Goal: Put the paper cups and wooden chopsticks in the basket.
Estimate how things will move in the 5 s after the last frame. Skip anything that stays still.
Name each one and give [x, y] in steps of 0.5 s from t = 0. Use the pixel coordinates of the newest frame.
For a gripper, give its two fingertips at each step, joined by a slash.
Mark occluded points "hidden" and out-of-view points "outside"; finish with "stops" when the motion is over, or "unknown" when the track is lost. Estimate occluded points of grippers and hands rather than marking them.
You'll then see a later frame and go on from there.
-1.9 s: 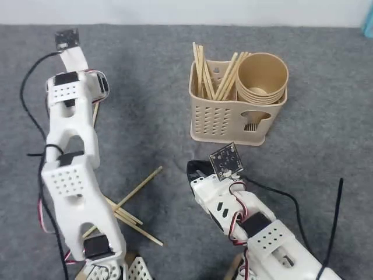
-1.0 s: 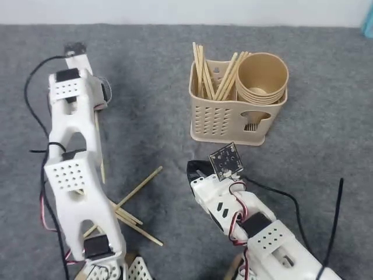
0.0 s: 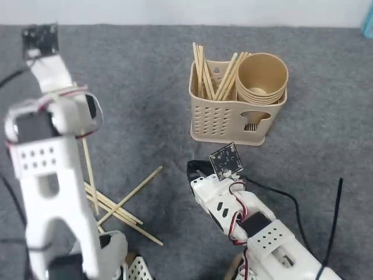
wooden chopstick: [87, 154] [111, 106] [140, 66] [171, 46] [182, 66] [194, 86] [196, 90] stops
left gripper: [76, 104]/[80, 103] [97, 75]/[102, 74] [120, 39]/[127, 38] [146, 9]/[156, 9] [165, 36]/[186, 39] [185, 63]/[216, 70] [144, 82]/[186, 83] [79, 126]/[120, 114] [64, 166]/[91, 146] [67, 165]/[82, 151] [61, 159]/[74, 148]
right gripper: [188, 166]/[193, 162] [188, 166]/[193, 162] [189, 165]/[194, 161] [191, 163]/[195, 159] [191, 163]/[195, 159] [191, 163]/[195, 159] [191, 163]/[195, 159] [191, 164]/[195, 160] [192, 169]/[197, 165] [192, 172]/[196, 167] [186, 184]/[190, 177]

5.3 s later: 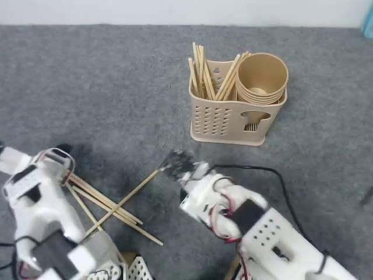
wooden chopstick: [122, 202] [122, 202] [120, 188] [148, 179] [183, 176] [210, 181] [210, 181] [210, 181] [214, 176] [217, 171] [221, 173]
left gripper: [58, 155]/[69, 146] [43, 156]/[51, 150] [40, 156]/[48, 151] stops
right gripper: [182, 191]/[187, 182] [147, 195]/[154, 178] [137, 190]/[139, 183] [167, 187]/[169, 183] [206, 188]/[208, 184] [233, 197]/[237, 191] [197, 187]/[205, 173] [174, 167]/[180, 159] [173, 158]/[178, 151] [172, 149]/[176, 144] [179, 141]/[184, 137]

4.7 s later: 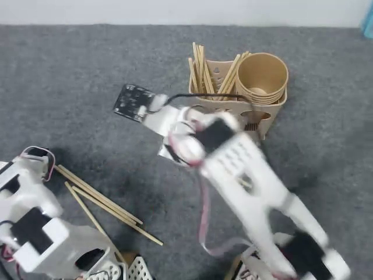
wooden chopstick: [196, 90] [196, 90] [196, 90] [196, 90] [198, 87] [205, 84] stops
wooden chopstick: [219, 169] [223, 175] [240, 111] [224, 52] [213, 87] [208, 89] stops
left gripper: [40, 156]/[48, 150] [40, 156]/[48, 150] [40, 156]/[48, 150] [40, 156]/[48, 150] [40, 156]/[48, 150] [40, 156]/[48, 151] [35, 161]/[43, 155] [20, 180]/[26, 174] [17, 184]/[23, 178] stops
right gripper: [172, 145]/[175, 141] [184, 138]/[190, 134] [222, 71]/[234, 70] [215, 5]/[223, 3] [216, 57]/[222, 57] [196, 59]/[220, 53] [146, 118]/[169, 106] [111, 183]/[124, 170] [94, 194]/[103, 182] [90, 195]/[97, 185] [89, 193]/[94, 187]

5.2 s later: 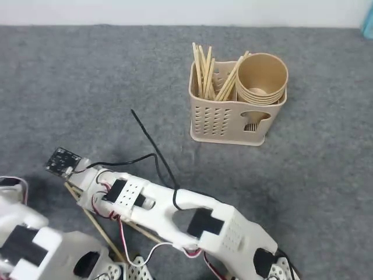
wooden chopstick: [97, 195] [122, 191] [147, 186] [172, 182] [170, 188] [170, 188] [170, 188] [170, 188] [170, 188] [173, 186] [190, 192]
wooden chopstick: [100, 194] [125, 189] [151, 185] [176, 180] [176, 183] [176, 183] [174, 181] stops
right gripper: [89, 192]/[92, 187] [109, 184]/[113, 179] [130, 175]/[133, 170] [150, 167]/[154, 162] [147, 169]/[157, 159] [140, 165]/[151, 155] [142, 164]/[149, 157] [141, 163]/[149, 157] [142, 164]/[148, 159] [145, 161]/[149, 157] [153, 155]/[158, 151]

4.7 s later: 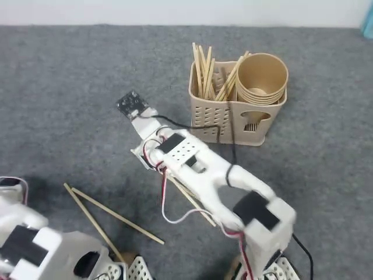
wooden chopstick: [176, 184] [199, 197] [210, 135] [220, 61] [222, 66] [222, 90] [224, 96] stops
right gripper: [146, 158]/[150, 155] [158, 153]/[163, 148] [185, 88]/[191, 86] [215, 15]/[222, 14] [224, 28]/[230, 28] [227, 63]/[233, 62] [234, 43]/[256, 39] [187, 112]/[211, 98] [138, 160]/[155, 150] [142, 168]/[152, 157] [144, 161]/[149, 155]

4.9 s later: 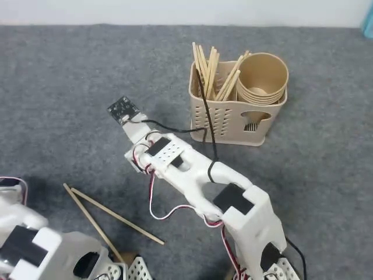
wooden chopstick: [174, 177] [188, 189] [202, 200] [216, 157] [222, 88] [220, 60] [217, 71] [217, 84] [220, 89] stops
left gripper: [16, 185]/[23, 179] [16, 185]/[23, 179] [16, 185]/[23, 179] [16, 185]/[23, 179] [16, 185]/[23, 179] [16, 185]/[23, 179] [16, 185]/[23, 179] [16, 185]/[23, 179] [15, 187]/[21, 181] [8, 197]/[14, 191] [1, 208]/[6, 202]
right gripper: [142, 161]/[146, 155] [153, 159]/[158, 154] [164, 157]/[170, 153] [190, 110]/[198, 106] [214, 44]/[224, 41] [216, 25]/[223, 22] [211, 33]/[222, 31] [203, 49]/[220, 45] [157, 108]/[174, 100] [125, 159]/[137, 148] [92, 209]/[100, 197]

